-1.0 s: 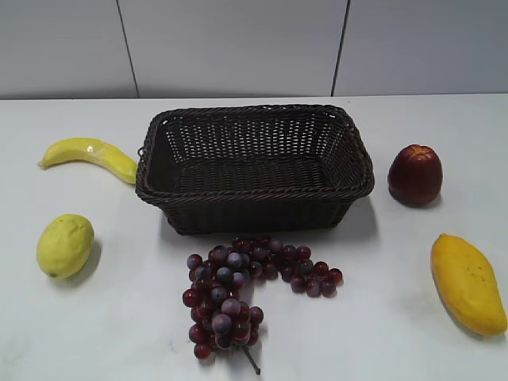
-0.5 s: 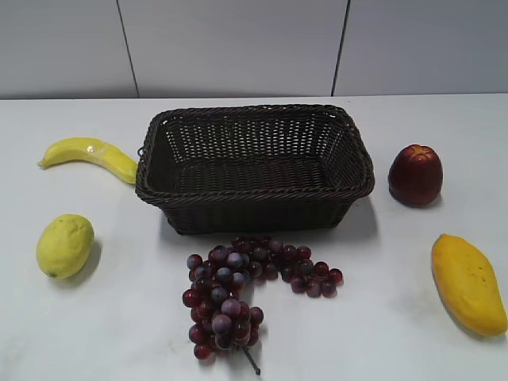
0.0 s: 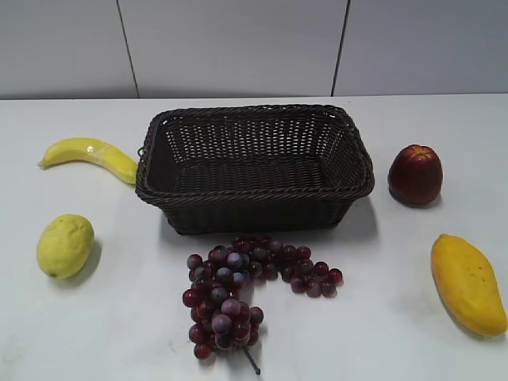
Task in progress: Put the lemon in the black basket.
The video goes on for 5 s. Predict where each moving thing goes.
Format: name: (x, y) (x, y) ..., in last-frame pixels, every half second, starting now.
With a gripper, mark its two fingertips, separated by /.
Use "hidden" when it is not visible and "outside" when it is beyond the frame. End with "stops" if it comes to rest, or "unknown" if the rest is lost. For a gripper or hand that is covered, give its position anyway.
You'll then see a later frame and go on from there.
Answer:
yellow lemon: (65, 246) (65, 246) (65, 246) (65, 246) (64, 246) (64, 210) (107, 127) (201, 122) (227, 173) (226, 176) (223, 176)
robot's left gripper: outside outside outside (3, 255)/(54, 251) (40, 250)/(85, 250) (46, 251)/(85, 251) (81, 95)/(119, 95) (199, 135)/(233, 137) (199, 107)/(240, 108) (47, 11)/(96, 25) outside

